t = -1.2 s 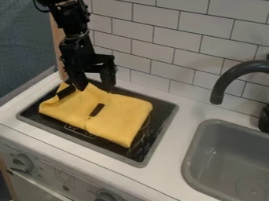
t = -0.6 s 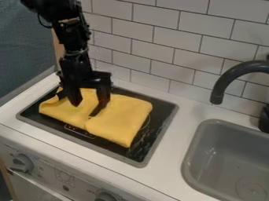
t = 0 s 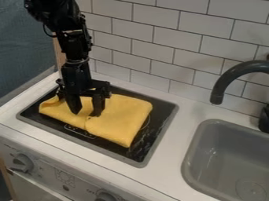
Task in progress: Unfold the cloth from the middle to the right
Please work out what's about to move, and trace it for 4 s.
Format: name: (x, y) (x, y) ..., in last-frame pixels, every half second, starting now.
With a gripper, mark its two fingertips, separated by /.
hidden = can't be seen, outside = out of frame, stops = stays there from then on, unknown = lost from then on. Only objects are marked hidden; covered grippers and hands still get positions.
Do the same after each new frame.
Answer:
yellow cloth with black tabs: (98, 115) (98, 114) (97, 113) (101, 112) (108, 111) (113, 114) (115, 116) (117, 118) (119, 120)
black robot gripper: (76, 114)/(97, 116) (85, 116)/(94, 117) (88, 118)/(94, 118) (100, 111)/(105, 111) (119, 100)/(124, 100) (150, 109)/(157, 110) (158, 113)/(172, 116) (165, 116)/(188, 121) (172, 120)/(204, 127)

